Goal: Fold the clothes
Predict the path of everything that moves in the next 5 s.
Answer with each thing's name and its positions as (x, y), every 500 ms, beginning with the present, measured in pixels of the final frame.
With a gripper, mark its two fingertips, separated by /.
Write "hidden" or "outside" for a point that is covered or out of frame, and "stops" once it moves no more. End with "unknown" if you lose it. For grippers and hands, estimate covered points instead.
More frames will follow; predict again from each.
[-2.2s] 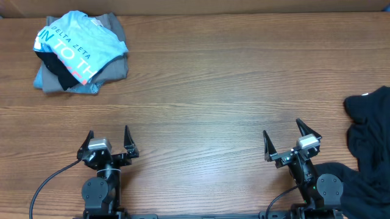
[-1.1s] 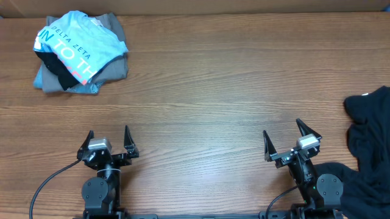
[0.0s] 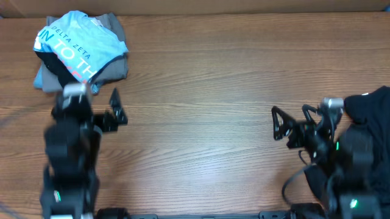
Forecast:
black t-shirt: (375, 165) (375, 165) (368, 158) (361, 151) (331, 137) (279, 119) (279, 119) (279, 119) (273, 119) (236, 115) (208, 112)
robot's left gripper: (79, 93)/(117, 88) (106, 77)/(138, 73) (109, 79)/(141, 76) (110, 80)/(141, 77) (107, 77)/(139, 75) (93, 58)/(131, 59) (166, 62)/(184, 66) (182, 85)/(197, 89) (182, 89)/(182, 89) (118, 92)/(118, 92) (115, 77)/(126, 77)
robot's right gripper: (273, 108)/(302, 107) (276, 86)/(303, 98) (365, 99)/(380, 125) (347, 118)/(349, 122) (238, 95)/(239, 96) (209, 104)/(227, 103) (288, 71)/(315, 81) (289, 88)/(317, 98) (295, 88)/(324, 98) (288, 89)/(314, 101) (297, 84)/(306, 91)

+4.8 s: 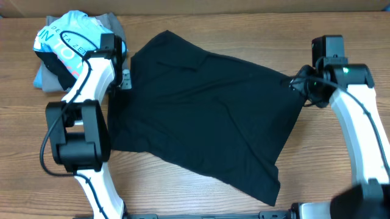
black t-shirt: (208, 112) (208, 112) (208, 112) (216, 109) (230, 103) stops
robot's left gripper: (113, 89)/(120, 89) (119, 70)/(131, 69) (124, 70)/(136, 68) (124, 70)/(137, 68) (122, 74)/(140, 73) (124, 93)/(144, 92) (145, 114)/(160, 116) (119, 124)/(137, 119) (124, 134)/(137, 130) (133, 147)/(146, 145) (140, 145)/(140, 145)
robot's right gripper: (297, 86)/(313, 96) (304, 85)/(308, 88) (305, 86)/(313, 92) (317, 63)/(317, 63) (329, 56)/(344, 75) (333, 50)/(349, 71) (296, 92)/(315, 112) (292, 115)/(309, 138) (301, 131)/(314, 157) (302, 134)/(314, 160) (300, 137)/(313, 163)

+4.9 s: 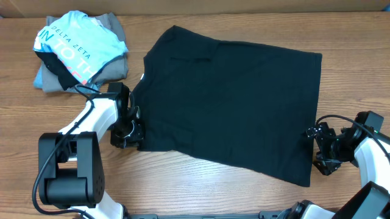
black t-shirt: (230, 103) (230, 103) (230, 103) (230, 103) (229, 104) (227, 103) (229, 98) (231, 92) (233, 87) stops
robot's left gripper: (139, 145)/(140, 145) (140, 145)/(140, 145) (140, 145)/(140, 145) (140, 145)/(140, 145) (140, 146)/(140, 146) (130, 150)/(131, 150) (129, 126)/(129, 126) (137, 98)/(137, 98) (142, 92)/(145, 92) (135, 108)/(148, 106) (128, 109)/(143, 108)
robot's right gripper: (301, 136)/(313, 162) (294, 152)/(304, 174) (289, 169)/(295, 181) (291, 176)/(296, 188) (293, 180)/(293, 180) (290, 178)/(290, 178) (298, 154)/(298, 154) (302, 132)/(302, 132) (308, 116)/(308, 122) (299, 126)/(303, 141) (301, 142)/(310, 164)

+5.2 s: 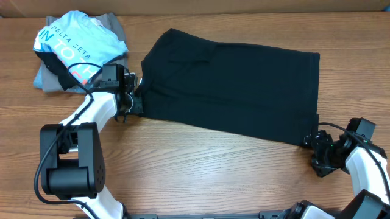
black t-shirt: (233, 87) (220, 93) (217, 94) (216, 102) (215, 113) (214, 120) stops
robot's left gripper: (137, 107)/(138, 107) (129, 121)/(129, 121) (128, 124)/(128, 124) (128, 125)/(128, 125) (121, 150)/(121, 150) (108, 145)/(127, 139) (138, 68)/(153, 69) (141, 53)/(157, 55) (143, 67)/(154, 69) (141, 65)/(156, 68) (147, 69)/(153, 70)
robot's right gripper: (302, 142)/(311, 164) (300, 140)/(312, 161) (297, 138)/(306, 150) (304, 145)/(304, 145) (308, 165)/(308, 165) (311, 138)/(320, 153) (306, 92)/(316, 102) (302, 79)/(314, 91) (307, 78)/(320, 91) (308, 62)/(322, 74) (302, 62)/(318, 75)

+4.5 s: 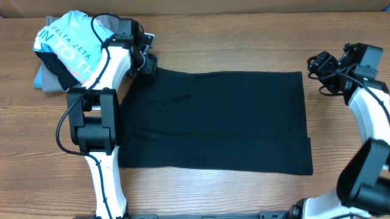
black t-shirt: (214, 120) (214, 120) (214, 120) (214, 120) (214, 120) (213, 120) (212, 126) (212, 134) (212, 140) stops
robot's left gripper: (141, 65)/(156, 68) (148, 69)/(153, 70) (151, 71)/(151, 71) (150, 69)/(150, 69) (151, 70)/(151, 70) (145, 70)/(145, 70) (138, 89)/(138, 89) (135, 103)/(135, 103) (139, 132)/(139, 132) (133, 144)/(141, 144) (129, 132)/(143, 133)
robot's right gripper: (308, 61)/(321, 74) (302, 62)/(319, 75) (301, 64)/(317, 75) (292, 68)/(307, 77) (294, 73)/(297, 75) (297, 71)/(297, 71) (303, 85)/(304, 85) (308, 108)/(308, 108) (309, 130)/(309, 130) (301, 140)/(314, 149) (300, 130)/(313, 141)

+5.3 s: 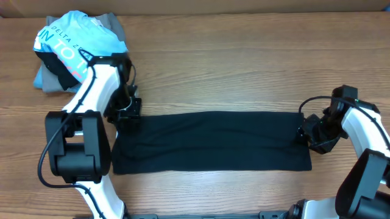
robot's left gripper: (123, 126)/(137, 125) (121, 123)/(135, 120) (126, 128)/(138, 125) (115, 132)/(131, 130) (115, 143)/(130, 140) (130, 138)/(130, 138) (127, 119)/(128, 118) (110, 121)/(123, 118) (125, 114)/(131, 113) (131, 142)/(133, 142) (102, 129)/(110, 126)
robot's right gripper: (296, 137)/(309, 147) (300, 155)/(300, 155) (301, 152)/(302, 153) (301, 152)/(302, 154) (300, 153)/(302, 154) (300, 153)/(302, 154) (301, 152)/(302, 153) (300, 151)/(302, 153) (299, 139)/(311, 150) (301, 138)/(314, 151) (293, 132)/(310, 148)

